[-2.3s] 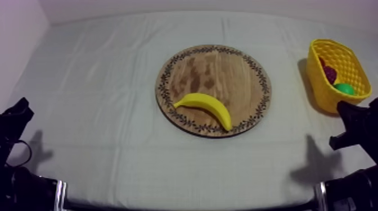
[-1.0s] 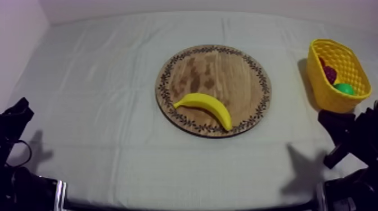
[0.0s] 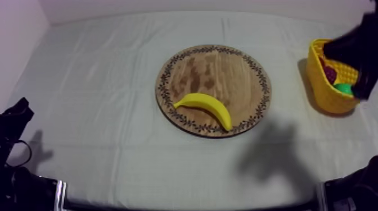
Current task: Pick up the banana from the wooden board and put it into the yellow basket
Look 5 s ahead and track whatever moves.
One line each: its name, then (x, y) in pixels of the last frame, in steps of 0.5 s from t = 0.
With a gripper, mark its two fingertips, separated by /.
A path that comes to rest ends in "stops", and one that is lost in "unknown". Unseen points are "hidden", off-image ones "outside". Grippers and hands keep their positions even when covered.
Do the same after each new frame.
yellow banana: (206, 105) (206, 105) (206, 105) (206, 105) (206, 105) (206, 105) (206, 105) (205, 106) (202, 99) (198, 86) (203, 72)
robot's right gripper: (327, 44)/(327, 44) outside (257, 15)/(259, 11) (242, 36)/outside (230, 62)/(250, 19) (213, 100)/(231, 60) (201, 111)/(219, 77) (201, 114)/(216, 88) (206, 111)/(213, 98) (197, 95)/(205, 82) (205, 64)/(214, 49)

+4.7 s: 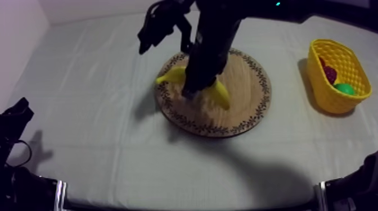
yellow banana: (197, 81) (208, 65) (219, 50) (259, 43) (307, 38) (355, 33) (359, 39) (348, 53) (332, 70) hidden hidden
robot's right gripper: (198, 83)/(206, 69) (210, 57)/(220, 42) (219, 50)/(229, 36) (246, 27)/(257, 15) (306, 17)/(319, 11) (358, 30)/(369, 28) (363, 37)/(374, 36) (344, 54)/(357, 53) (335, 65)/(352, 63) (329, 62)/(357, 60) (337, 55)/(366, 53)

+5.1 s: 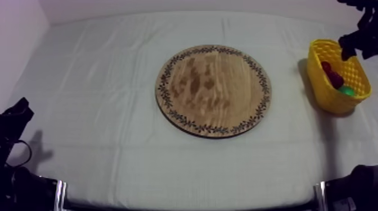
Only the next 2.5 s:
robot's right gripper: (341, 54)/(366, 52) (352, 59)/(359, 59) (349, 69)/(350, 69) (342, 98)/(342, 98) (343, 106)/(343, 106) (341, 104)/(341, 103)

